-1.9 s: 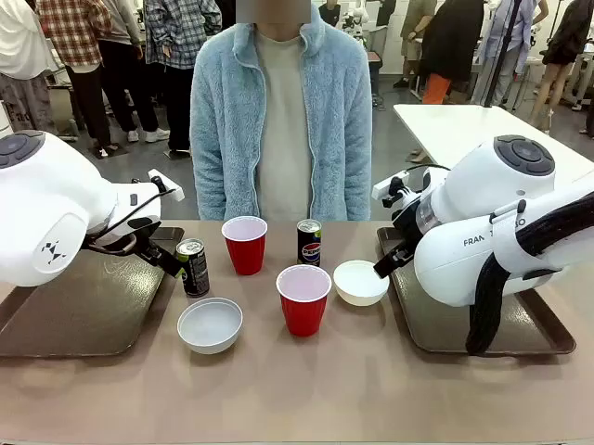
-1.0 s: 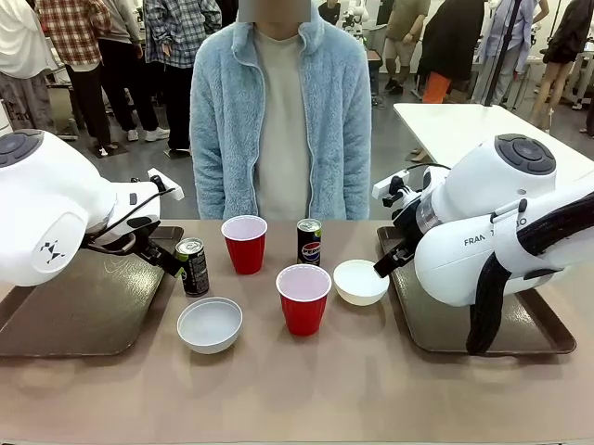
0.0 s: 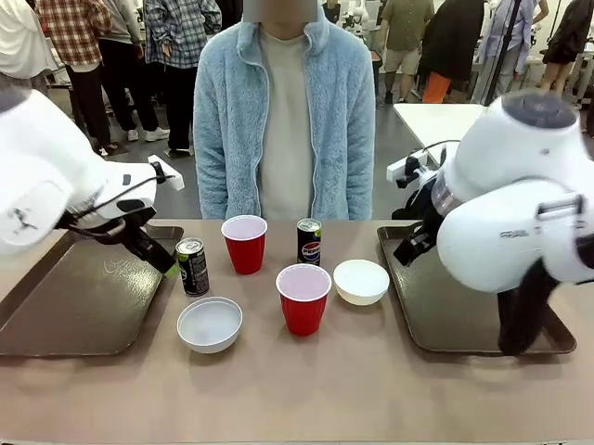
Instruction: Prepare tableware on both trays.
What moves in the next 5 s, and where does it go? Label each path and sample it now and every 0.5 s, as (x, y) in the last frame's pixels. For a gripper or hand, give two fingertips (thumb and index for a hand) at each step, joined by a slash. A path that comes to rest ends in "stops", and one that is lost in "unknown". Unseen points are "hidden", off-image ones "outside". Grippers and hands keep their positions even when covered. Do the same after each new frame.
black Pepsi can: (309, 242) (309, 242) (309, 242) (309, 242) (309, 242) (309, 242) (309, 242) (309, 242) (309, 242) (309, 242) (304, 216)
hand on the right: outside outside outside outside outside outside outside (343, 185)/(346, 193) (314, 211)/(323, 218) (293, 240)/(303, 244) (291, 220)/(295, 225)
robot's left gripper: (171, 274)/(142, 252) (130, 305)/(101, 276) (139, 295)/(108, 273) (99, 243)/(73, 253) (20, 236)/outside outside outside outside outside (14, 226)/outside (104, 241)/(55, 236)
robot's right gripper: (436, 240)/(401, 262) (468, 278)/(426, 305) (470, 275)/(425, 296) (534, 260)/(497, 239) outside/(568, 249) outside/(576, 257) stops

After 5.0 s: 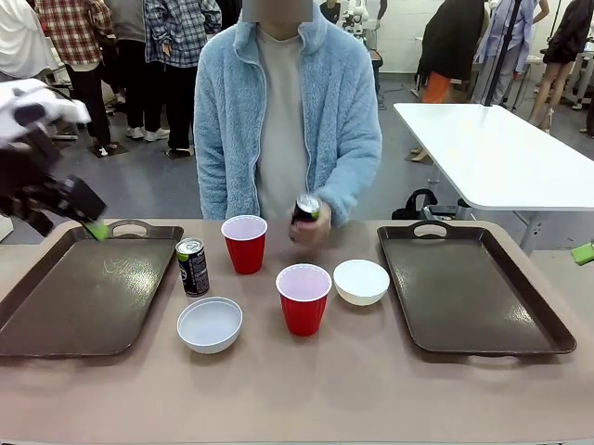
black Pepsi can: (304, 216) (284, 111) (366, 168) (410, 197) (454, 226) (463, 232) stops
red plastic cup: (245, 244) (245, 244) (245, 244) (245, 244) (245, 244) (245, 244) (245, 244) (245, 244) (246, 244) (203, 189) (94, 224)
pale grey bowl: (210, 325) (210, 325) (210, 325) (210, 325) (210, 325) (212, 325) (212, 324) (178, 284) (91, 252) (71, 248) (35, 273)
hand on the left: outside outside outside outside outside outside (206, 197)/(201, 208) (222, 209)/(206, 230) (243, 225)/(235, 248) (204, 174)/(188, 190) (121, 219)/(94, 212)
hand on the right: (291, 220)/(295, 225) (272, 113)/(266, 121) (347, 156)/(357, 168) (392, 172)/(403, 177) (437, 189)/(448, 186) outside outside outside outside outside outside
robot's left gripper: (104, 241)/(55, 236) (180, 286)/(130, 280) (209, 301)/(163, 300) (207, 306)/(161, 304) (191, 326)/(179, 326) (192, 328)/(189, 328) (190, 327)/(188, 327) (164, 291)/(162, 291) (68, 259)/(66, 260) (46, 256)/(44, 256) (9, 271)/(7, 271)

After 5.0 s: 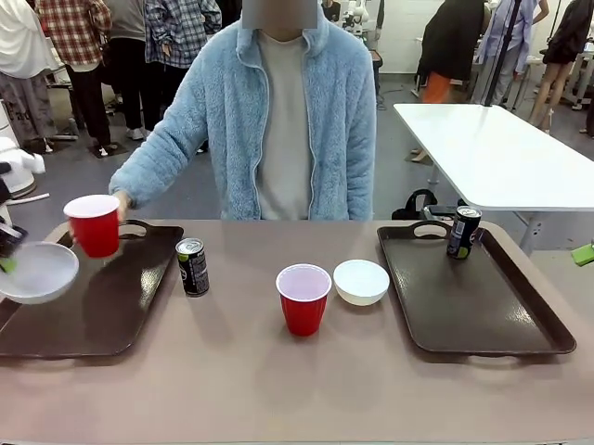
red plastic cup: (94, 224) (89, 238) (86, 246) stops
red plastic cup: (303, 299) (303, 299) (303, 299) (303, 299) (303, 299) (303, 299) (303, 299) (303, 299) (303, 299) (291, 252) (293, 207)
pale grey bowl: (35, 273) (38, 273) (65, 276) (110, 290) (113, 299) stops
hand on the left: (121, 219)/(94, 212) (107, 200)/(93, 203) (98, 188)/(92, 197) outside outside outside outside outside outside outside outside
hand on the right: outside outside outside outside outside outside (342, 187)/(343, 196) (307, 236)/(341, 265) (291, 265)/(329, 302) (284, 230)/(310, 267) (288, 191)/(304, 222)
robot's left gripper: (9, 271)/(7, 271) outside (46, 274)/(44, 274) (88, 295)/(86, 295) (103, 295)/(71, 297) (94, 283)/(59, 285) (73, 280)/(25, 277) (72, 278)/(23, 274) (76, 263)/(34, 263) (2, 227)/outside outside
robot's right gripper: outside/(578, 260) outside/(578, 260) outside/(578, 260) outside/(578, 260) outside/(578, 260) outside/(578, 260) outside/(578, 260) outside/(578, 260) outside/(582, 259) outside/(556, 269) (586, 286)/(531, 264)

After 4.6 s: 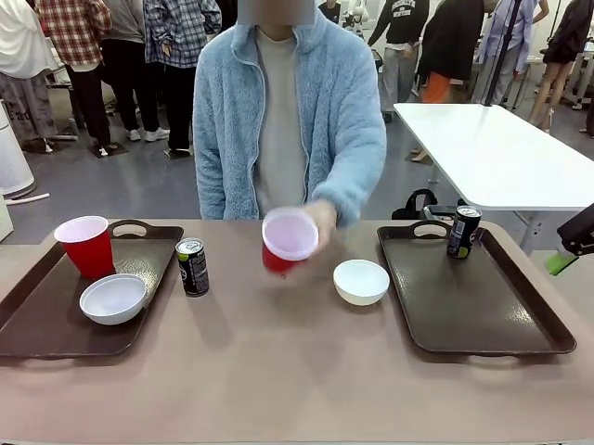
red plastic cup: (288, 240) (294, 199) (300, 157) (381, 212) (489, 265) (493, 267) stops
hand on the right: (283, 221)/(306, 257) (290, 184)/(304, 213) (296, 147)/(302, 169) (373, 189)/(399, 215) (463, 244)/(507, 237) (445, 212)/(483, 207) outside outside outside outside outside
robot's right gripper: outside/(553, 270) (571, 288)/(516, 268) (482, 310)/(430, 303) (474, 305)/(424, 301) (578, 306)/(520, 307) (579, 307)/(521, 308) (531, 289)/(477, 292) (451, 278)/(405, 280) (449, 276)/(404, 278) (427, 279)/(385, 282) (411, 270)/(371, 272)

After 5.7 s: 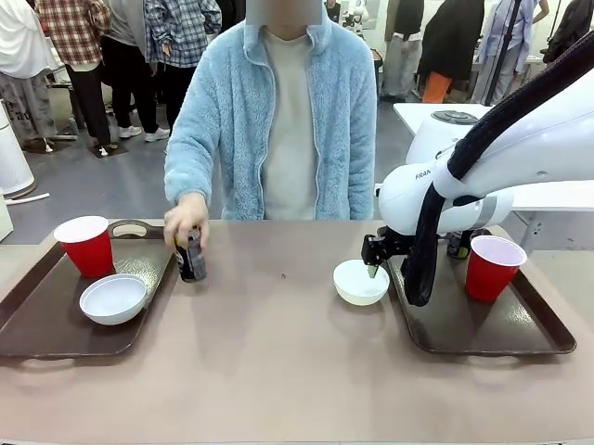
black Pepsi can: (190, 254) (132, 239) (135, 246) stops
white bowl: (361, 282) (361, 282) (361, 277) (375, 256) (442, 257) (474, 278) (469, 292) (464, 306) (459, 320) stops
hand on the left: (203, 247)/(184, 247) (142, 236)/(122, 233) (148, 231)/(113, 228) (199, 210)/(190, 211) outside outside outside outside outside outside outside
robot's right gripper: (396, 275)/(377, 275) (388, 276)/(384, 276) (386, 273)/(385, 273) (403, 251)/(402, 251) (480, 250)/(479, 250) (508, 270)/(507, 270) (500, 288)/(499, 288) (492, 303)/(491, 303) (506, 307)/(469, 308) (513, 292)/(469, 293) (528, 273)/(473, 274)

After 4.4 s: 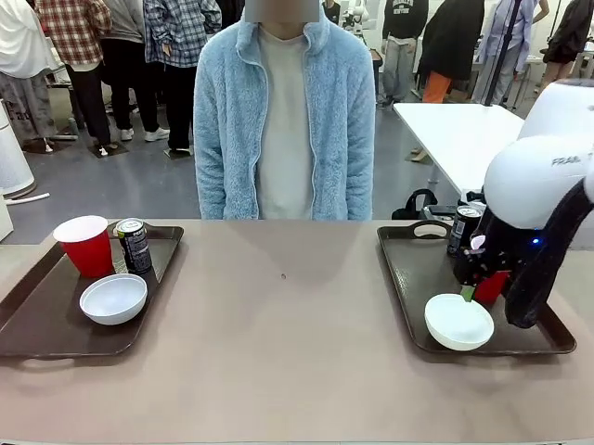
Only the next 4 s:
robot's right gripper: (511, 294)/(465, 295) (528, 273)/(473, 274) (529, 278)/(474, 280) (529, 278)/(474, 279) (538, 244)/(489, 222) outside outside outside outside

